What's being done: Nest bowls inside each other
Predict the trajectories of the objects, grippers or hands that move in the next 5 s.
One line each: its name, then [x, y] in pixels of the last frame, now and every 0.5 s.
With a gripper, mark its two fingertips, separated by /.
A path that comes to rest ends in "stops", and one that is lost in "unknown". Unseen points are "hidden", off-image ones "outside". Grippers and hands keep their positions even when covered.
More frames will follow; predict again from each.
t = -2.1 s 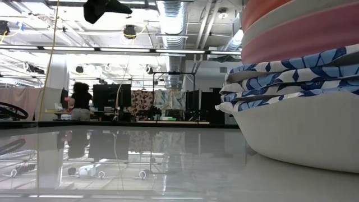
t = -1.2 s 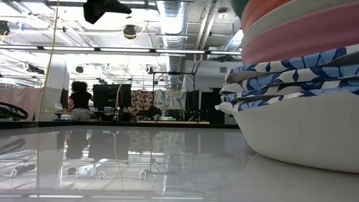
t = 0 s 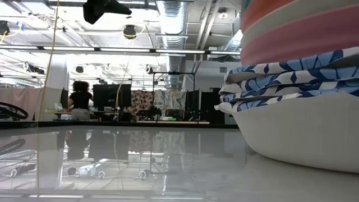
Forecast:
large white bowl: [312, 129] [312, 129] [312, 129] [312, 129] [312, 129] [312, 129] [312, 129] [312, 129] [312, 129] [310, 129] [297, 130]
blue and white patterned cloth: [294, 80] [294, 80] [294, 80] [294, 80] [294, 80] [294, 80] [294, 80] [294, 80] [294, 80] [293, 80] [281, 74]
pink bowl: [309, 41] [309, 41] [309, 41] [309, 41] [309, 41] [309, 41] [309, 41] [309, 41] [309, 41] [307, 40] [293, 32]
cream bowl: [305, 25] [305, 25] [305, 25] [305, 25] [305, 25] [305, 25] [305, 25] [305, 25] [305, 25] [302, 24] [286, 18]
orange bowl: [299, 15] [299, 15] [299, 15] [299, 15] [299, 15] [299, 15] [299, 15] [299, 15] [299, 15] [297, 14] [279, 9]
robot's left gripper: [132, 12]/outside [131, 13]/outside [131, 13]/outside [131, 13]/outside [131, 14]/outside [131, 14]/outside [128, 18]/[131, 1] stops

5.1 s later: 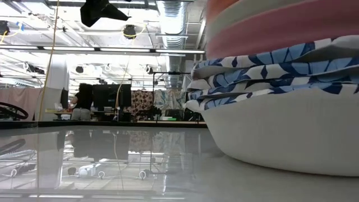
robot's left gripper: [128, 18]/[131, 1] [128, 18]/[131, 1] [128, 18]/[131, 1] [127, 21]/[131, 5] [127, 19]/[130, 1] outside [150, 11]/outside [150, 11]/outside [149, 12]/outside [150, 11]/outside outside

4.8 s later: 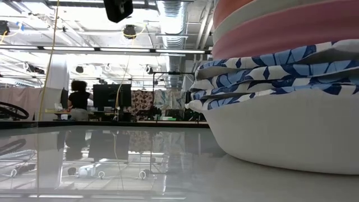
robot's left gripper: outside outside outside outside [161, 2]/outside outside outside outside outside stops
robot's right gripper: outside [243, 19]/[245, 20] [258, 70]/[265, 70] [262, 106]/[271, 106] [269, 118]/[270, 118] [236, 35]/[236, 35] outside outside outside outside outside

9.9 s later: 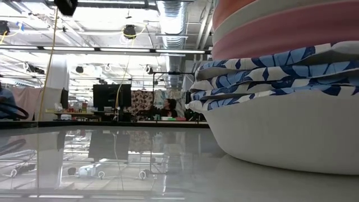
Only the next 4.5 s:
robot's left gripper: outside [89, 9]/[89, 9] [85, 43]/[85, 43] [86, 47]/[86, 47] stops
robot's right gripper: outside [271, 12]/[270, 13] [274, 43]/[273, 44] [272, 47]/[271, 49] [274, 58]/[273, 60] [277, 76]/[277, 78] stops

